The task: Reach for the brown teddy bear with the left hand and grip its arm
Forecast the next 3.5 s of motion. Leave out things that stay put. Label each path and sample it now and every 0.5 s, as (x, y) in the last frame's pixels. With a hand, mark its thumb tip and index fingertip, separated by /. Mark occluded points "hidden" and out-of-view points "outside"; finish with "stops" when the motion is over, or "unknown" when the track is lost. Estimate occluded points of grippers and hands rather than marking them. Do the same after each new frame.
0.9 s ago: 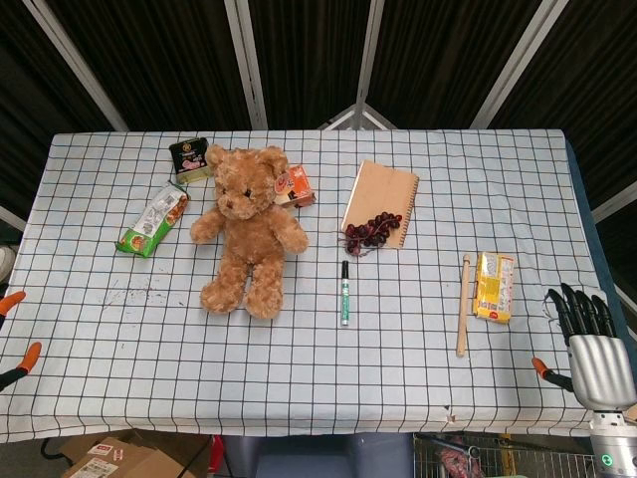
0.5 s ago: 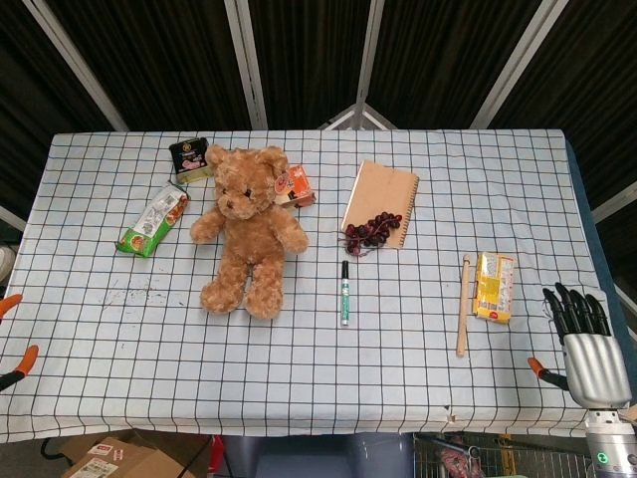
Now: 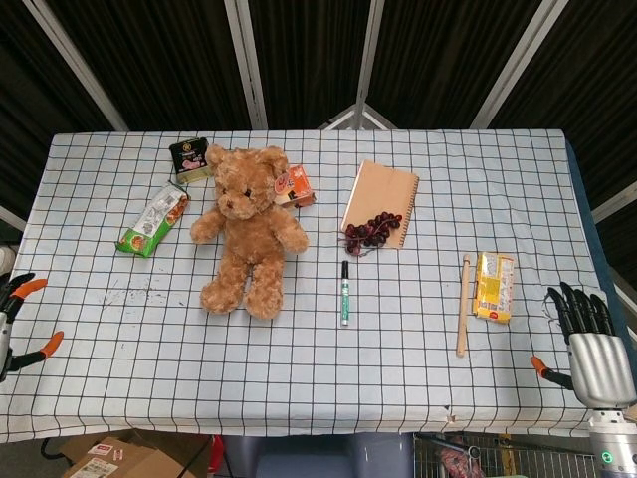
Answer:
left robot hand: (62, 333)/(47, 282) (119, 283)/(104, 239) (168, 248)/(153, 212) (197, 244)/(186, 209) (212, 241)/(205, 213) (216, 230)/(212, 210) (215, 230)/(210, 210) (218, 234)/(215, 209)

